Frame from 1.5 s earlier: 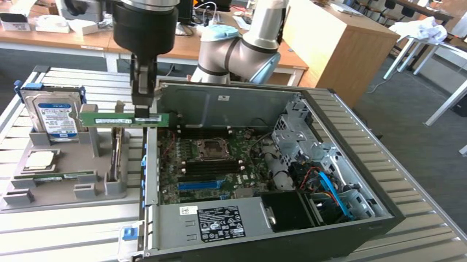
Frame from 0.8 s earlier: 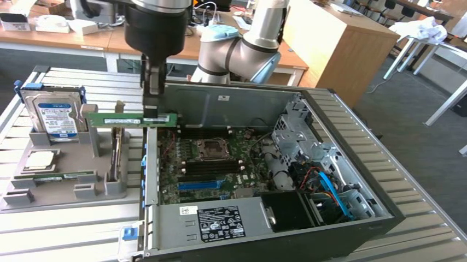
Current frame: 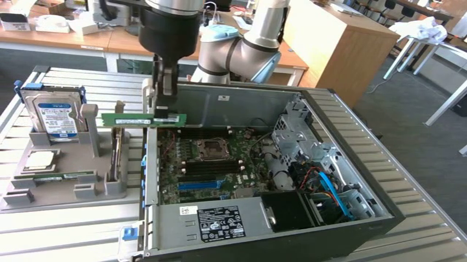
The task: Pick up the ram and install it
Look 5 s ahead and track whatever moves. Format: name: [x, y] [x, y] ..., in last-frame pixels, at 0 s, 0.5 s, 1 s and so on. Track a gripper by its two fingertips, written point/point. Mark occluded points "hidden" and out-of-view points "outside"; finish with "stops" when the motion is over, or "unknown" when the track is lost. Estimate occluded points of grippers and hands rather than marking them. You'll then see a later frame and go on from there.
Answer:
green RAM stick: [144, 120] [150, 120] [157, 120] [163, 120] [169, 120] [175, 120] [181, 121] [187, 121] [193, 122] [198, 122] [204, 122]
gripper: [160, 116]/[160, 117] [166, 116]/[166, 117] [172, 116]/[173, 117] [179, 117]/[179, 117] [184, 117]/[184, 117] [190, 117]/[190, 118] [196, 117]/[196, 118] [202, 118]/[202, 118] [208, 118]/[208, 118] [214, 118]/[214, 119] [219, 118]/[219, 119]

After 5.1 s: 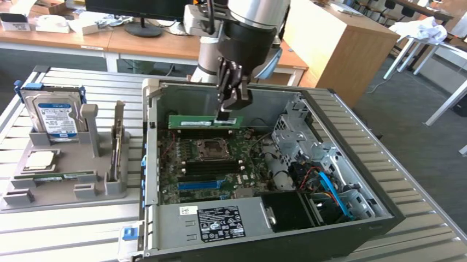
green RAM stick: [205, 122] [210, 122] [215, 122] [219, 122] [223, 123] [227, 123] [231, 123] [231, 123] [231, 123] stops
gripper: [221, 118]/[221, 119] [226, 119]/[226, 119] [231, 119]/[231, 119] [235, 119]/[235, 119] [240, 119]/[240, 120] [245, 119]/[245, 120] [248, 120]/[248, 120] [248, 120]/[248, 120] [247, 119]/[248, 119] stops

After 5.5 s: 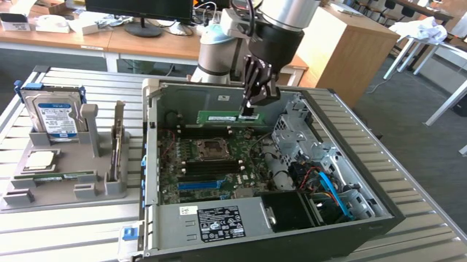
green RAM stick: [230, 117] [229, 115] [228, 113] [228, 113] [228, 114] [227, 117] [227, 119] [226, 122] [226, 124] [225, 126] [225, 128]
gripper: [245, 114]/[245, 114] [244, 112]/[244, 112] [243, 109]/[243, 110] [243, 109]/[243, 110] [242, 111]/[242, 112] [241, 114]/[242, 114] [241, 116]/[241, 117] [240, 119]/[240, 119] [239, 121]/[239, 121] [239, 123]/[239, 124] [238, 125]/[238, 126]

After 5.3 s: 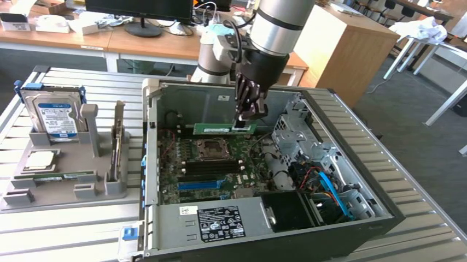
green RAM stick: [225, 130] [224, 131] [224, 131] [224, 131] [224, 132] [224, 133] [223, 134] [223, 135] stops
gripper: [238, 126]/[238, 127] [237, 128]/[237, 128] [237, 128]/[237, 128] [237, 128]/[237, 129] [237, 129]/[237, 129] [237, 130]/[237, 130] [236, 131]/[236, 132] [236, 133]/[236, 133] [235, 134]/[235, 134] stops

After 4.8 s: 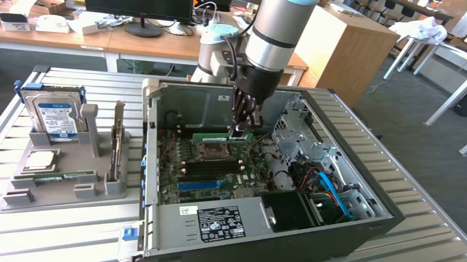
green RAM stick: [222, 138] [222, 140] [222, 141] [221, 142] [221, 143] [221, 144] [220, 144] [220, 145] stops
gripper: [235, 136]/[235, 136] [234, 137]/[235, 137] [234, 138]/[234, 138] [234, 139]/[234, 139] [234, 140]/[234, 140] [233, 141]/[233, 141] [233, 142]/[233, 142] [233, 143]/[233, 143] stops

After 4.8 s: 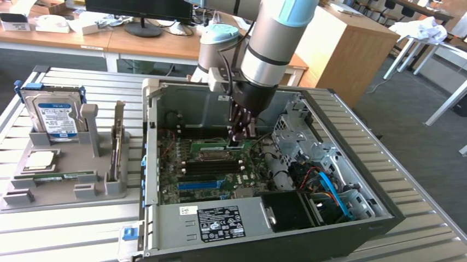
green RAM stick: [220, 148] [219, 149] [219, 150] [219, 151] [218, 152] [218, 153] [218, 154] [217, 155] stops
gripper: [232, 145]/[232, 146] [231, 147]/[232, 147] [231, 148]/[231, 148] [231, 149]/[231, 149] [230, 150]/[231, 150] [230, 151]/[230, 151] [230, 152]/[230, 152] [230, 153]/[230, 153] stops

